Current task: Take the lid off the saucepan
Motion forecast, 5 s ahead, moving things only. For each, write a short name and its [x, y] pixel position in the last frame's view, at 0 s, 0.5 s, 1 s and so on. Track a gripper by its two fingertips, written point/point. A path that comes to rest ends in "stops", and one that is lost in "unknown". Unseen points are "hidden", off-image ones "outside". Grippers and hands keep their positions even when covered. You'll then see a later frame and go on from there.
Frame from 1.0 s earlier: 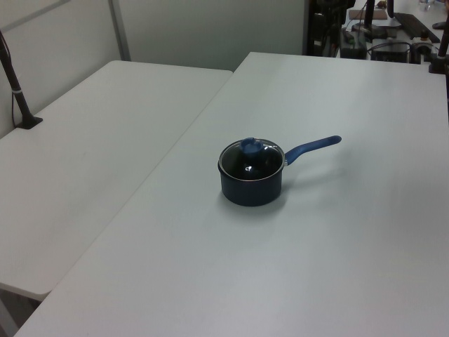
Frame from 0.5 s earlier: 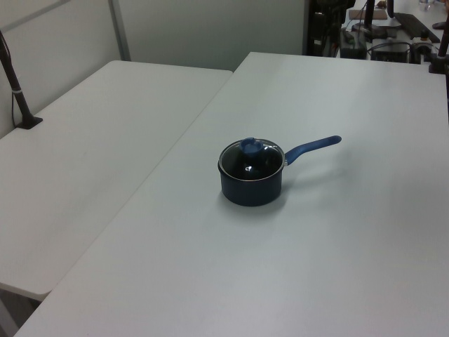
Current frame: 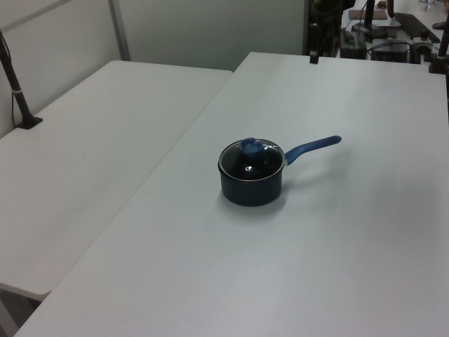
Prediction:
glass lid with blue knob: [252, 159] [252, 159] [252, 159] [252, 158] [252, 156] [273, 115] [309, 107] [321, 134] [330, 143] stops
gripper: [327, 53]/[314, 64] [269, 96]/[254, 109] [253, 132]/[240, 149] [252, 142]/[244, 160] [252, 142]/[245, 156] [275, 97]/[267, 110] [310, 92]/[303, 103] [322, 121]/[316, 131] [330, 129]/[325, 139] [329, 106]/[318, 121] [341, 48]/[329, 62]

